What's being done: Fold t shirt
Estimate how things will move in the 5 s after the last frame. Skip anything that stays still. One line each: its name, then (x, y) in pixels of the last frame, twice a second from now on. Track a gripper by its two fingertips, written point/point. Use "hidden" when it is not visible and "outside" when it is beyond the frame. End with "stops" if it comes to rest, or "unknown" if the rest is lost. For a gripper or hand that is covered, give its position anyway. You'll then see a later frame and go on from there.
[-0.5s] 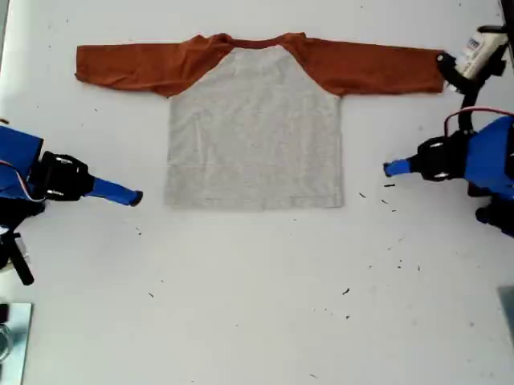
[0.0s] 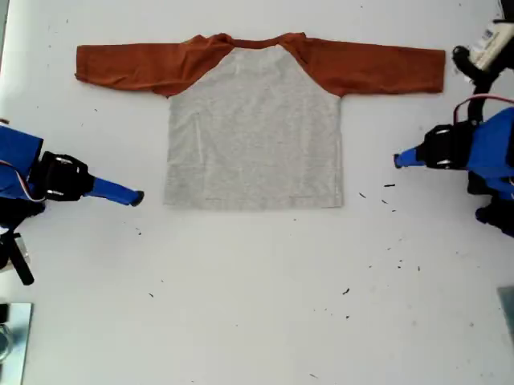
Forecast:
grey shirt with rust sleeves: (256, 114) (256, 114) (256, 114) (263, 112) (275, 110) (261, 114) (261, 114) (261, 114) (261, 114) (261, 114) (254, 112)
robot's left gripper: (133, 203)/(136, 203) (133, 202)/(134, 202) (133, 198)/(133, 198) (133, 197)/(133, 197) (134, 195)/(134, 195) (133, 196)/(133, 196) (133, 200)/(133, 200) (116, 147)/(116, 147) (88, 66)/(110, 49) (97, 77)/(122, 58) (99, 69)/(99, 69)
robot's right gripper: (403, 162)/(399, 162) (459, 48)/(450, 48) (471, 28)/(437, 31) (463, 52)/(452, 53) (419, 28)/(415, 28) (307, 86)/(289, 97) (402, 136)/(398, 136) (403, 151)/(400, 151) (398, 147)/(395, 147) stops

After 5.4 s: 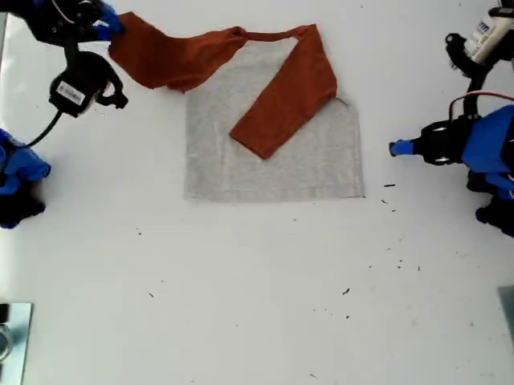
grey shirt with rust sleeves: (254, 110) (270, 118) (271, 119) (271, 119) (271, 119) (271, 117) (274, 152) (272, 161) (267, 122) (267, 104) (267, 104)
robot's left gripper: (126, 39)/(126, 39) (254, 102)/(280, 100) (170, 122)/(171, 121) (165, 157)/(176, 155) (186, 170)/(213, 169) (190, 187)/(196, 187) (199, 201)/(199, 201) (180, 273)/(180, 273) (166, 89)/(186, 78) (152, 141)/(158, 137) (132, 204)/(137, 202)
robot's right gripper: (397, 149)/(395, 149) (397, 149)/(395, 149) (397, 149)/(395, 149) (400, 147)/(388, 149) (375, 142)/(344, 149) (362, 162)/(346, 165) (355, 177)/(352, 178) (356, 213)/(353, 215) (383, 76)/(366, 63) (396, 136)/(376, 127) (396, 157)/(378, 156)

